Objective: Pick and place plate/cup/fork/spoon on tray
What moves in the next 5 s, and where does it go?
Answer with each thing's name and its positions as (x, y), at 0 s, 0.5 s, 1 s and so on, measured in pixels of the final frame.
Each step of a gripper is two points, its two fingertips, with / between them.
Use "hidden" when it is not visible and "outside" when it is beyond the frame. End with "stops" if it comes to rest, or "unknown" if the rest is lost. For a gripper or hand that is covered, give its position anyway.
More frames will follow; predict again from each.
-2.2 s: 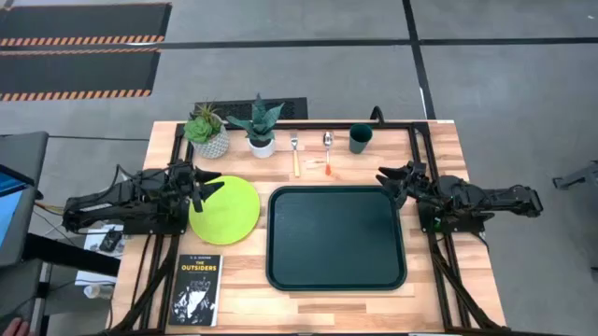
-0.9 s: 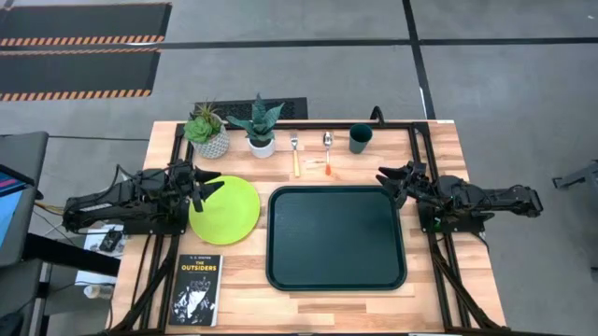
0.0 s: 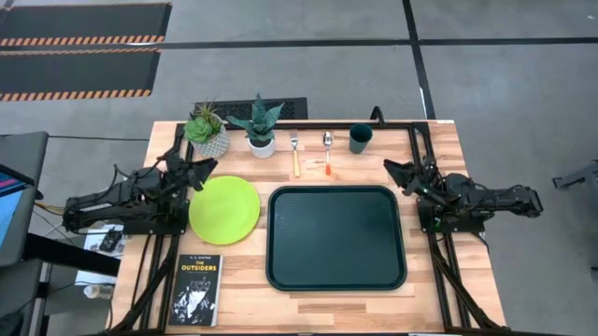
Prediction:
dark green cup: (360, 138) (360, 138) (360, 138) (360, 138) (360, 138) (360, 138) (360, 138) (359, 138) (355, 139) (360, 143) (338, 157)
robot's left gripper: (215, 159)/(219, 162) (216, 143)/(215, 143) (270, 137)/(278, 141) (329, 129)/(339, 142) (345, 120)/(356, 131) (346, 116)/(358, 124) (343, 120)/(355, 128) (345, 128)/(355, 134) (347, 131)/(349, 132) (354, 134)/(354, 134) (332, 143)/(332, 143)

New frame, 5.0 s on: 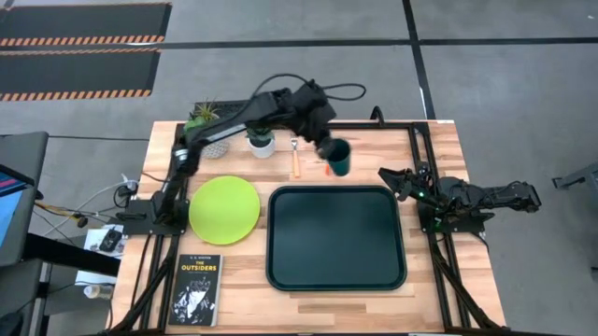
dark green cup: (338, 157) (297, 203) (288, 202) (321, 197) (351, 197) (364, 197) (367, 196) stops
robot's left gripper: (332, 143)/(332, 143) (296, 188)/(296, 188) (286, 190)/(286, 190) (319, 184)/(319, 184) (355, 185)/(355, 185) (365, 179)/(365, 179) (365, 180)/(365, 180) (365, 178)/(367, 183) (363, 167)/(367, 176) (348, 184)/(348, 184) (359, 189)/(359, 189)
robot's right gripper: (378, 172)/(380, 169) (378, 172)/(379, 169) (378, 172)/(379, 169) (378, 172)/(379, 169) (389, 155)/(393, 154) (409, 137)/(416, 135) (406, 141)/(413, 140) stops

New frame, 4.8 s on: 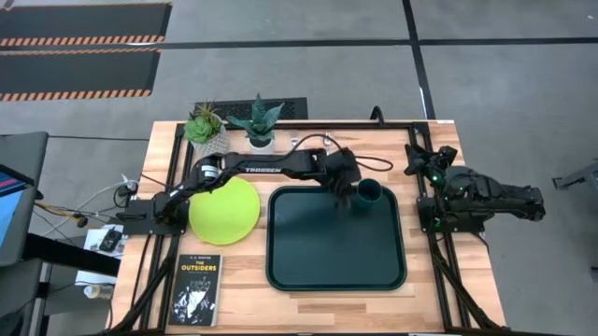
dark green cup: (367, 195) (370, 195) (367, 190) (361, 203) (368, 208) (379, 212) (381, 213) (379, 213) (377, 215) (375, 217) (373, 219)
robot's left gripper: (356, 192)/(356, 192) (366, 188)/(366, 188) (366, 181)/(366, 181) (364, 176)/(364, 176) (351, 166)/(351, 174) (349, 181)/(348, 188) (338, 179)/(336, 186) stops
robot's right gripper: (405, 145)/(412, 144) (404, 145)/(412, 144) (404, 145)/(411, 144) (400, 149)/(407, 148) (395, 158)/(402, 156) (383, 178)/(389, 174) (403, 191)/(411, 185) (395, 200)/(402, 190) (382, 203)/(387, 195) (376, 205)/(379, 197) (376, 206)/(376, 206)

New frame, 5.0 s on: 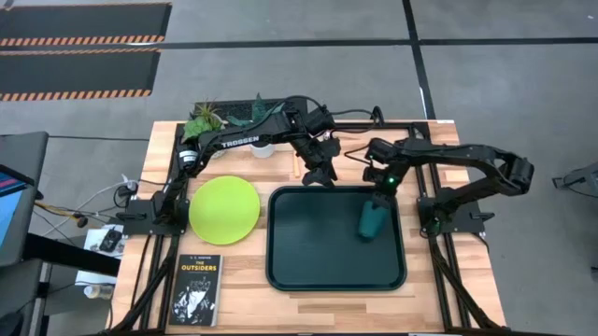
dark green cup: (373, 219) (374, 204) (374, 198) stops
robot's left gripper: (336, 181)/(334, 188) (334, 182)/(332, 189) (333, 183)/(331, 190) (332, 183)/(329, 190) (331, 183)/(329, 191) (331, 182)/(329, 189) (327, 157)/(330, 165) (334, 145)/(341, 150) (331, 151)/(339, 156) (327, 162)/(334, 166) (299, 126)/(307, 134)
robot's right gripper: (376, 206)/(376, 206) (376, 188)/(376, 188) (370, 196)/(370, 196) (373, 199)/(373, 199) (371, 201)/(373, 198) (365, 209)/(371, 200) (365, 204)/(374, 193) (368, 194)/(378, 185) (368, 196)/(378, 187) (369, 192)/(380, 184) (340, 172)/(352, 166)

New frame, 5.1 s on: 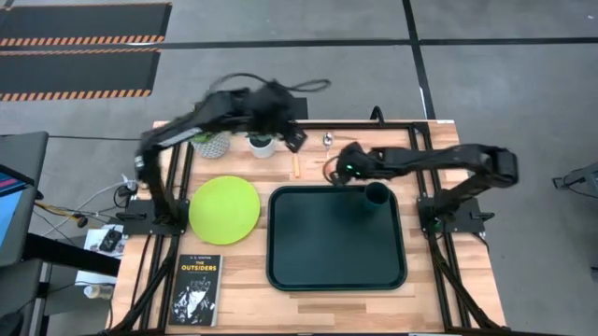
spoon with orange handle: (328, 153) (328, 153) (328, 153) (330, 155) (333, 160) (332, 162) (331, 163) (334, 165) (339, 165) (337, 170) (335, 176)
robot's left gripper: (293, 119)/(301, 128) (265, 113)/(274, 121) (264, 113)/(272, 122) (265, 112)/(274, 121) (266, 112)/(274, 121) (266, 112)/(274, 121) (264, 109)/(273, 118) (264, 108)/(272, 117) (267, 103)/(275, 112) (300, 130)/(306, 131) (309, 150)/(314, 149)
robot's right gripper: (336, 170)/(348, 164) (322, 161)/(335, 157) (325, 168)/(332, 166) (331, 168)/(332, 168) (334, 166)/(334, 166) (322, 158)/(332, 153) (328, 164)/(330, 164) (333, 163)/(333, 163) (336, 154)/(336, 154) (335, 161)/(335, 161) (327, 170)/(327, 170)

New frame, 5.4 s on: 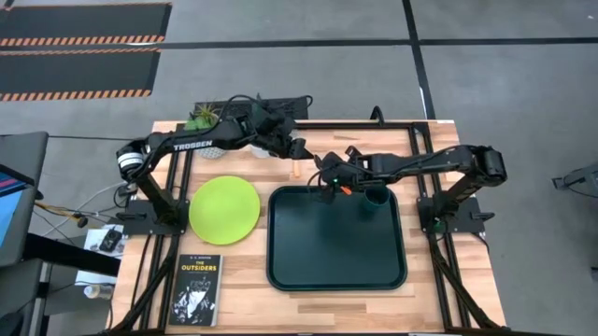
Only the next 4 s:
spoon with orange handle: (333, 180) (333, 181) (333, 181) (334, 182) (332, 186) (322, 206) (312, 226) (307, 238) (308, 243)
robot's left gripper: (307, 156)/(313, 157) (313, 161)/(319, 162) (314, 161)/(318, 161) (314, 161)/(316, 161) (317, 163)/(318, 163) (315, 168)/(315, 168) (308, 201)/(308, 201) (306, 217)/(306, 217) (307, 219)/(307, 219)
robot's right gripper: (324, 173)/(325, 173) (324, 175)/(324, 174) (324, 176)/(324, 175) (324, 176)/(324, 176) (324, 177)/(325, 176) (328, 182)/(333, 175) (356, 193)/(363, 184) (362, 216)/(368, 206) (365, 224)/(370, 214)

